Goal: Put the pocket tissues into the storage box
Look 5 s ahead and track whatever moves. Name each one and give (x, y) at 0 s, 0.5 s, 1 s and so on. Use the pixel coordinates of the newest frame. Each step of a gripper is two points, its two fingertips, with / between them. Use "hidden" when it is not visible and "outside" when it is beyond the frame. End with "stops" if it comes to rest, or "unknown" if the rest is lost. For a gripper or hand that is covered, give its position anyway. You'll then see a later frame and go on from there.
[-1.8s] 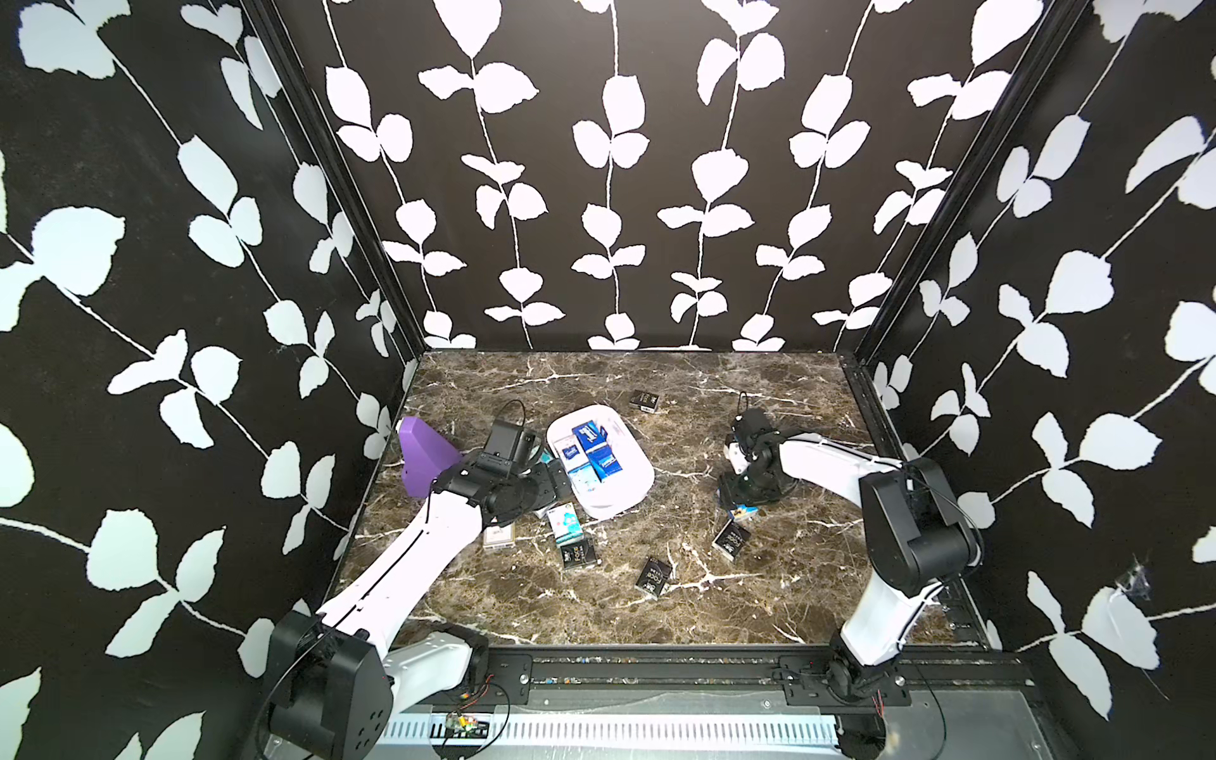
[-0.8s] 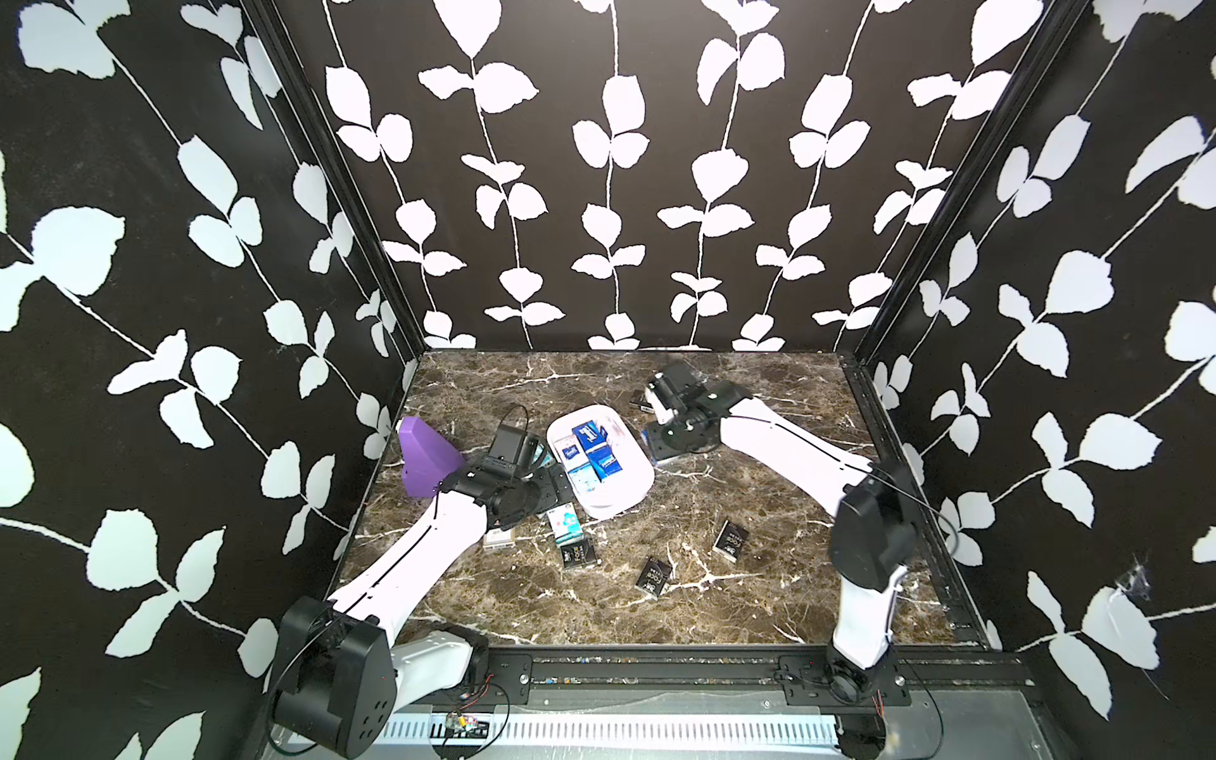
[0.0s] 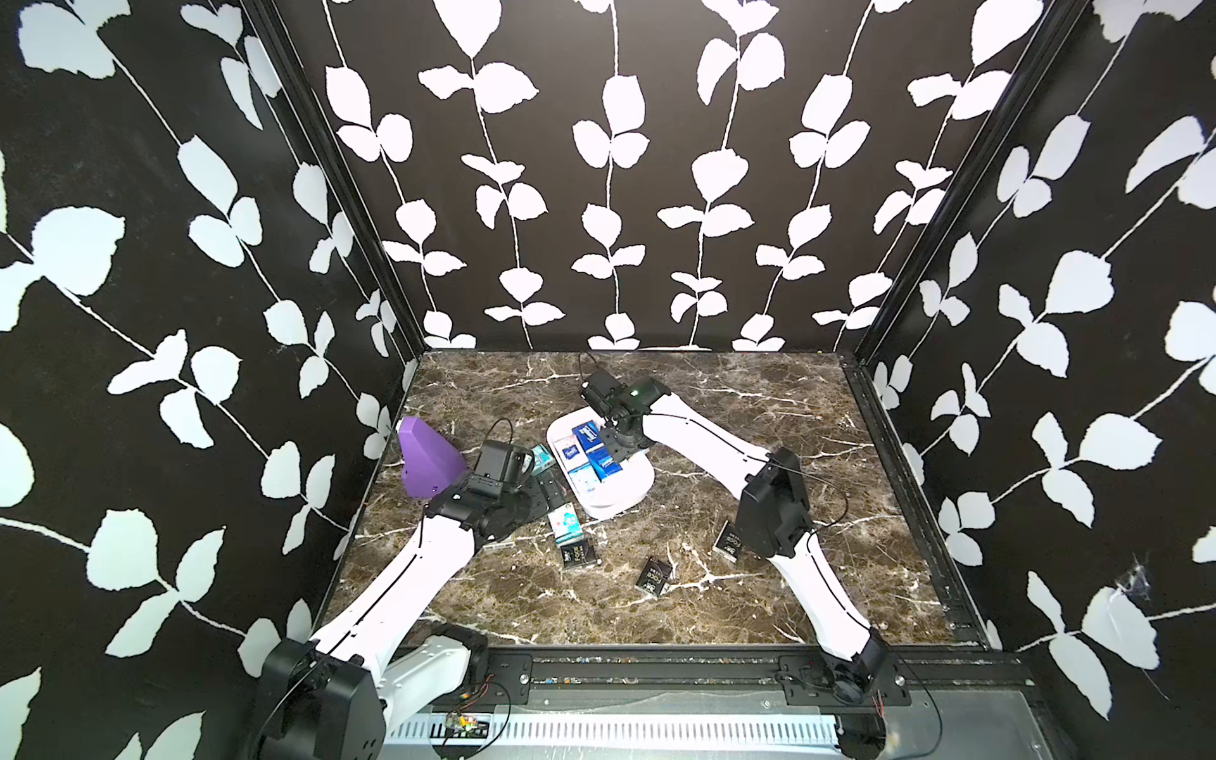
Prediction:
robot's right gripper: (617, 451)/(638, 439) (610, 456)/(635, 442) (610, 466)/(634, 456) (651, 463)/(663, 461) (651, 443)/(669, 439) (628, 425)/(662, 415) (628, 410)/(659, 401) (641, 398)/(652, 397) (651, 393)/(651, 393) (645, 368)/(661, 369) (645, 371)/(657, 376)

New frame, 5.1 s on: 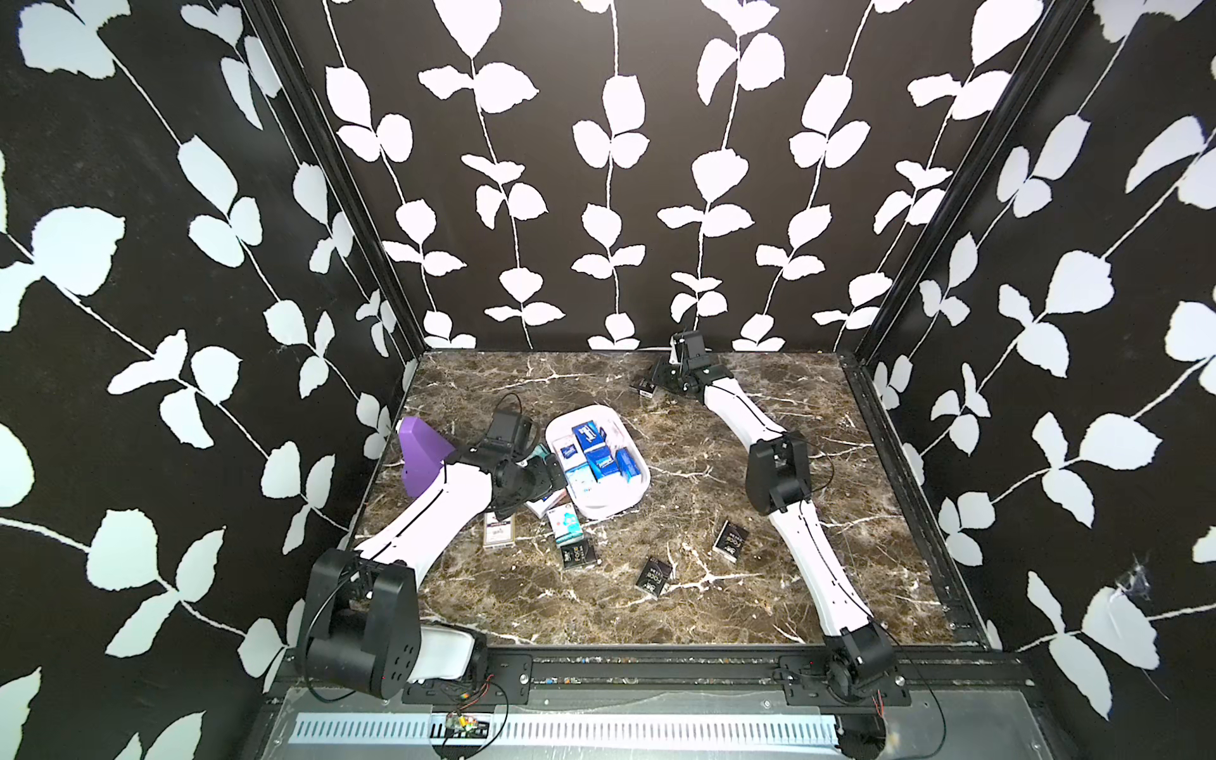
blue tissue pack: (627, 464) (627, 464) (627, 464) (627, 464) (627, 464) (627, 464) (627, 464) (627, 464) (627, 464) (648, 471) (679, 490)
black tissue pack: (644, 386) (636, 388) (634, 390) (636, 388) (617, 408) (591, 434) (588, 434) (589, 433) (589, 433) (615, 436) (645, 451)
white storage box: (597, 462) (597, 462) (597, 462) (597, 462) (597, 462) (597, 462) (597, 462) (597, 462) (597, 462) (621, 466) (651, 483)
robot's left gripper: (522, 503)/(562, 481) (522, 501)/(561, 477) (522, 501)/(561, 477) (522, 497)/(561, 473) (518, 495)/(556, 469) (505, 507)/(545, 480) (499, 512)/(540, 486) (507, 514)/(548, 488) stops
robot's right gripper: (643, 372)/(655, 377) (631, 381)/(646, 387) (635, 394)/(638, 395) (640, 391)/(641, 391) (621, 413)/(622, 413) (598, 439)/(599, 439) (595, 425)/(611, 423) (634, 453)/(649, 451) (638, 462)/(646, 461) (656, 469)/(657, 469) (703, 503)/(709, 503)

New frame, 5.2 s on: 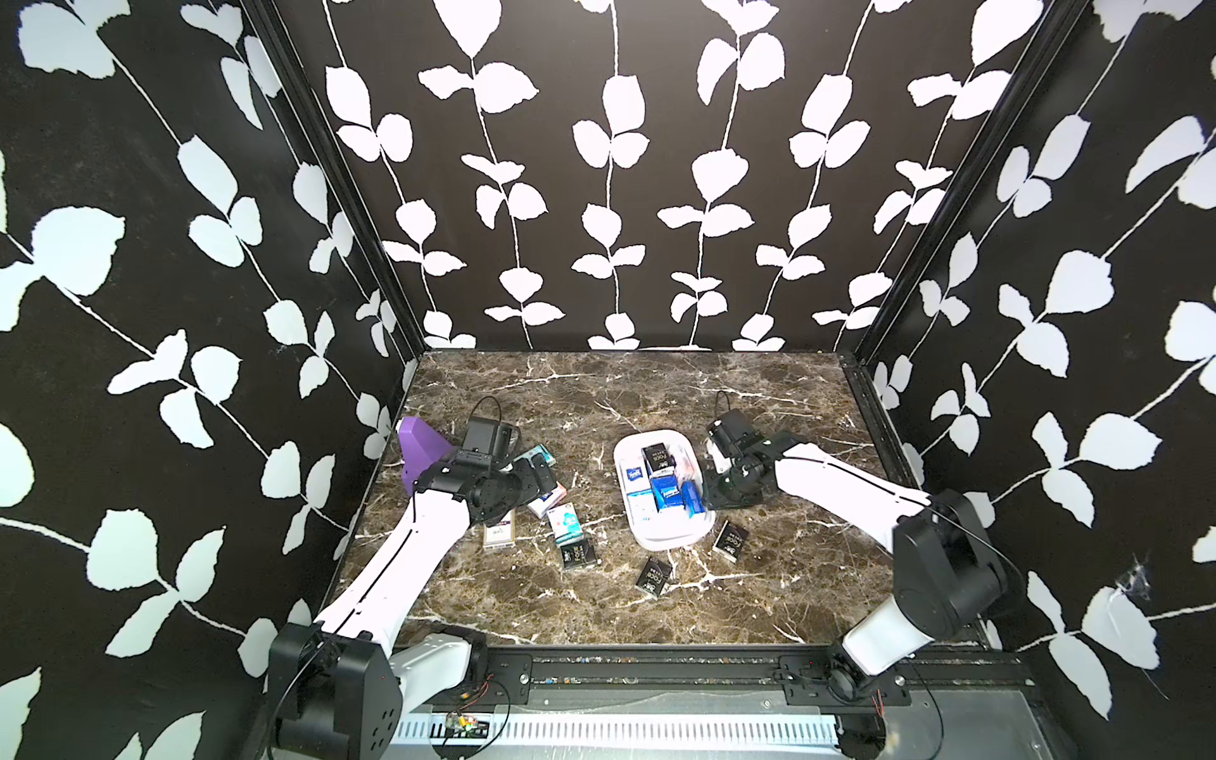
black tissue pack: (732, 538) (732, 538) (729, 536) (730, 535) (730, 526) (695, 487) (662, 490) stops
robot's left gripper: (514, 504)/(555, 479) (545, 501)/(586, 482) (552, 504)/(594, 487) (544, 501)/(587, 483) (542, 501)/(585, 483) (542, 504)/(585, 486) (535, 508)/(579, 490) (531, 509)/(575, 492) (531, 509)/(575, 492) (523, 517)/(563, 492) (519, 527)/(557, 499)
robot's right gripper: (702, 501)/(719, 500) (737, 524)/(767, 532) (724, 526)/(755, 541) (719, 528)/(739, 538) (732, 526)/(737, 527) (682, 482)/(687, 483) (655, 486)/(659, 486) (657, 471)/(675, 470) (652, 475)/(670, 472) (611, 543)/(626, 535) (611, 579)/(627, 567)

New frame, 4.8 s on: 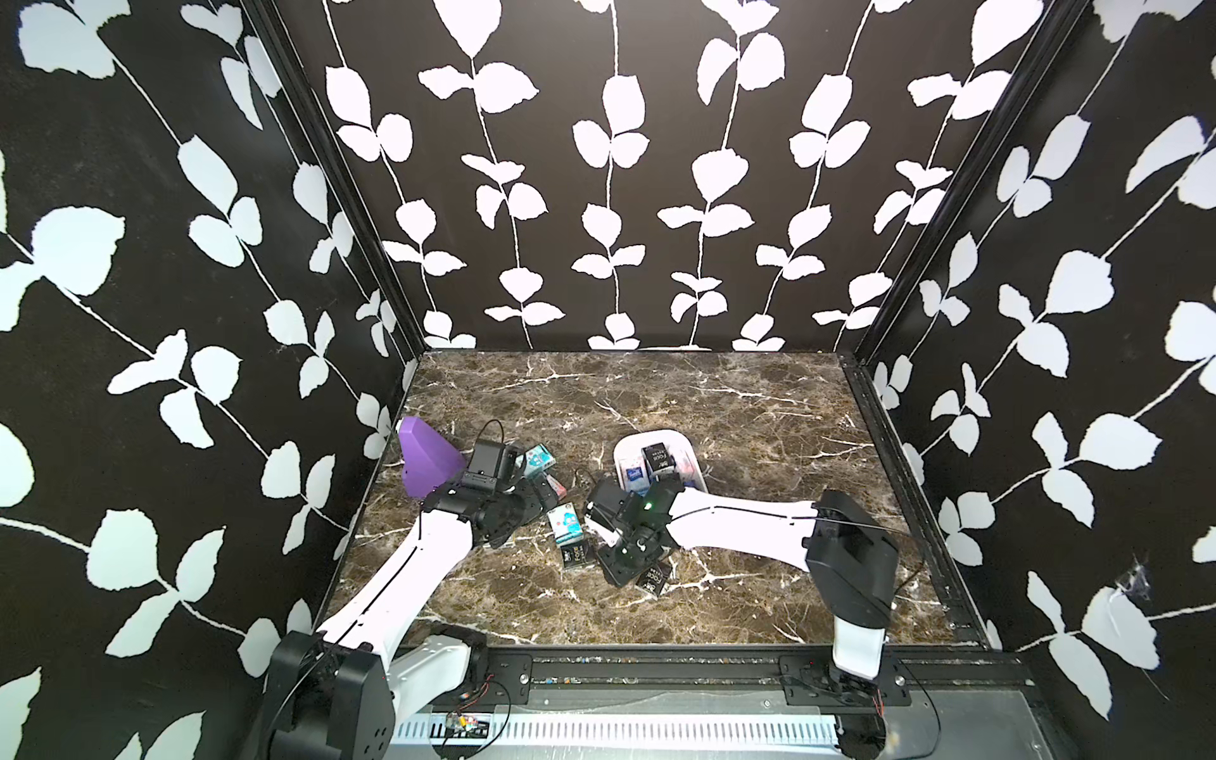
black tissue pack: (654, 574) (667, 584) (671, 588) (667, 590) (665, 591) (658, 564) (647, 518) (637, 490) (631, 472) (629, 459) (628, 454)
robot's right gripper: (607, 579)/(622, 568) (627, 585)/(643, 573) (644, 592)/(672, 573) (655, 605)/(692, 573) (655, 598)/(677, 578) (663, 590)/(684, 571) (650, 534)/(668, 511) (630, 500)/(642, 474) (618, 478)/(631, 444) (624, 448)/(636, 441) (614, 457)/(617, 457)

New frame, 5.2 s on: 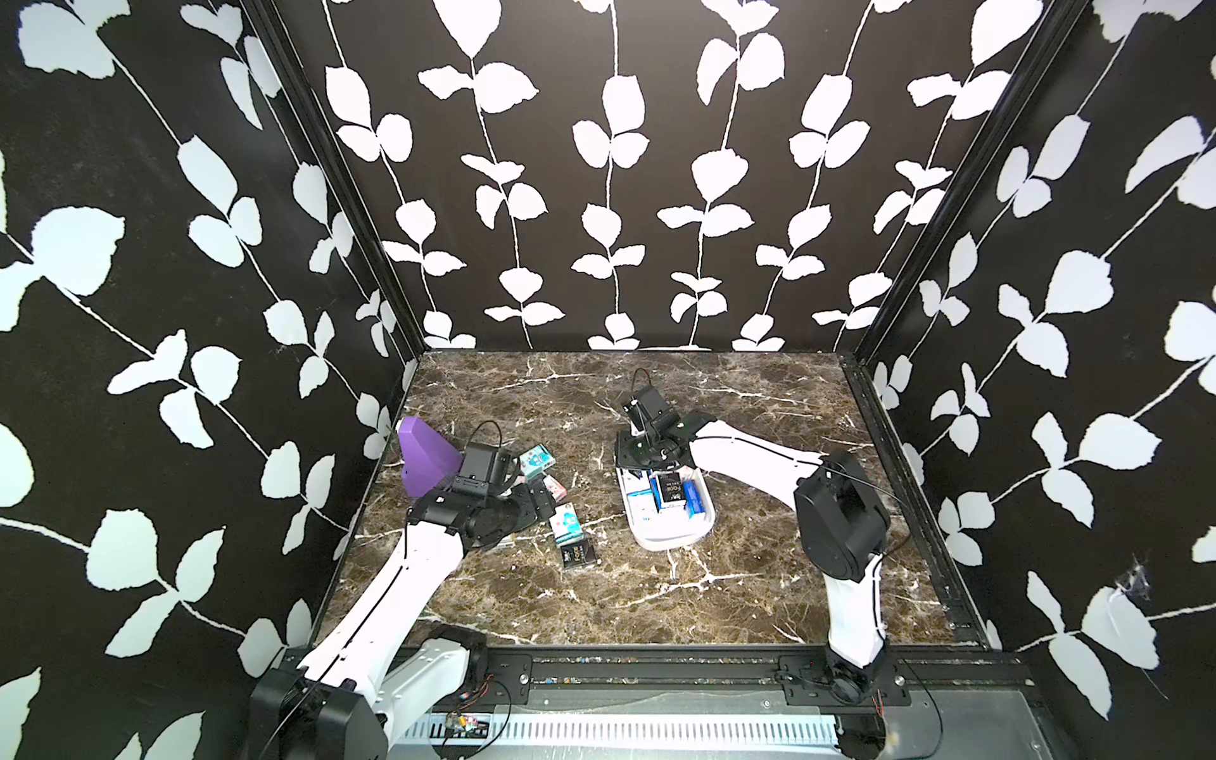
black tissue pack: (578, 553) (578, 553) (578, 553) (578, 553) (578, 553) (580, 557) (580, 557) (580, 557) (600, 515) (630, 504) (647, 498)
robot's left gripper: (512, 526)/(553, 503) (513, 527)/(554, 504) (532, 542)/(575, 521) (555, 549)/(598, 536) (567, 539)/(610, 540) (574, 563)/(618, 563) (572, 563)/(604, 564) (576, 564)/(594, 564) (610, 516)/(628, 512) (639, 501)/(659, 496) (636, 502)/(659, 496)
robot's right gripper: (618, 458)/(620, 458) (614, 458)/(625, 458) (640, 446)/(682, 450) (690, 441)/(728, 454) (702, 462)/(738, 475) (706, 466)/(741, 481) (707, 466)/(741, 481) (712, 466)/(746, 481) stops

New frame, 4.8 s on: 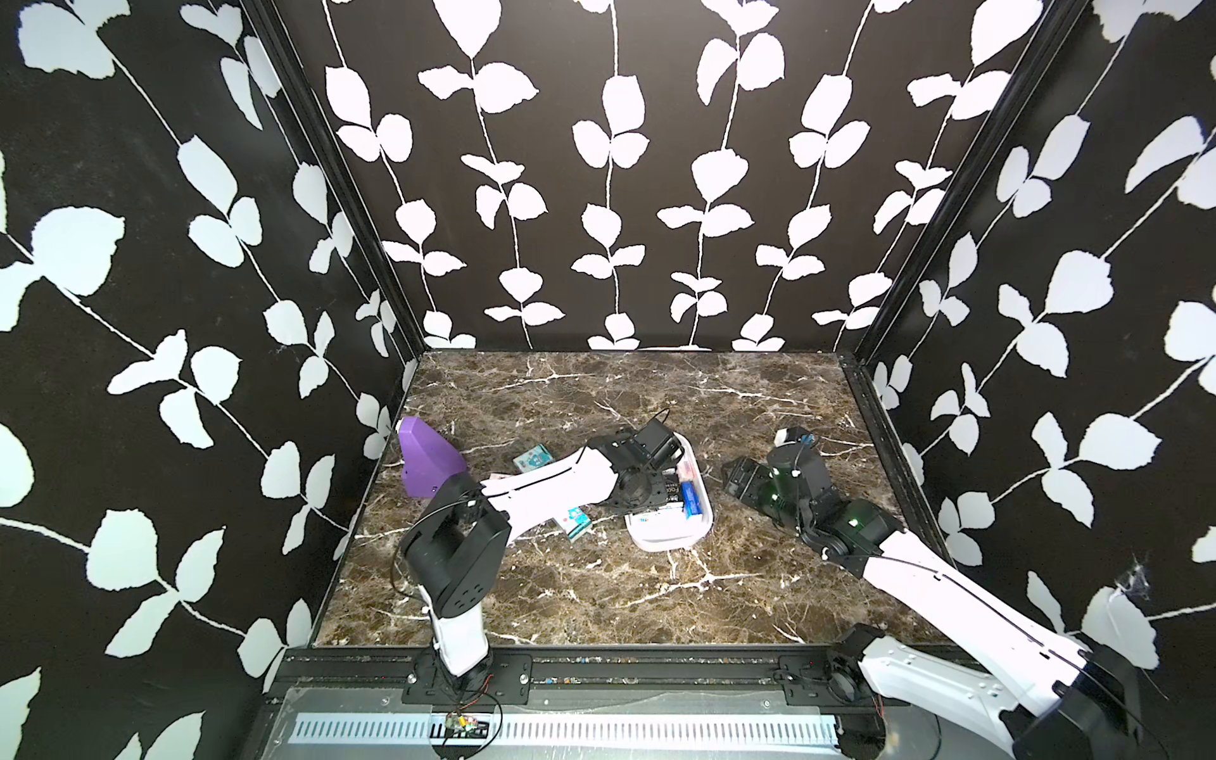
teal and white tissue pack: (570, 519) (570, 519) (570, 519) (570, 519) (570, 519) (571, 518) (573, 517) hidden hidden hidden (673, 526)
robot's left gripper: (635, 502)/(656, 497) (630, 497)/(664, 489) (563, 486)/(601, 470) (497, 532)/(531, 505) (493, 536)/(526, 507) (492, 541)/(526, 513) (493, 544)/(528, 516) (508, 523)/(540, 496) (513, 523)/(544, 497) (511, 516)/(545, 490) (518, 476)/(555, 454)
robot's right gripper: (722, 467)/(755, 484) (714, 471)/(746, 483) (621, 478)/(652, 473) (556, 515)/(584, 500) (562, 526)/(591, 503) (556, 526)/(582, 505) (560, 524)/(572, 515) (611, 505)/(626, 499) (662, 500)/(678, 497) (655, 504)/(680, 501) (657, 492)/(691, 488)

